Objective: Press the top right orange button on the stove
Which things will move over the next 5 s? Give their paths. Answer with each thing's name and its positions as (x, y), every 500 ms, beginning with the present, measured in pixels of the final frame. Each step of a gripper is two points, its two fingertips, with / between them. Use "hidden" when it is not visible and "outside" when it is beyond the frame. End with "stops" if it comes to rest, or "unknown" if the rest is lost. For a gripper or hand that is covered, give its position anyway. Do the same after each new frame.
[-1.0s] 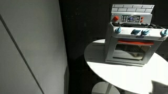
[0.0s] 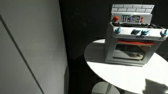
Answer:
black robot gripper: outside outside outside outside (162, 18)/(167, 21) (162, 18)/(167, 21) (159, 19)/(167, 21) (154, 19)/(167, 21) (152, 18)/(164, 20) (149, 17)/(162, 20) (146, 18)/(159, 20)

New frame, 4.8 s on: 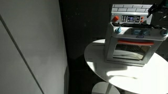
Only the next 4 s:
black robot gripper: (147, 17)/(160, 20) (145, 18)/(157, 21) (143, 19)/(155, 21) (141, 19)/(154, 21) (141, 19)/(154, 21) (141, 19)/(154, 21) (141, 19)/(154, 22) outside outside

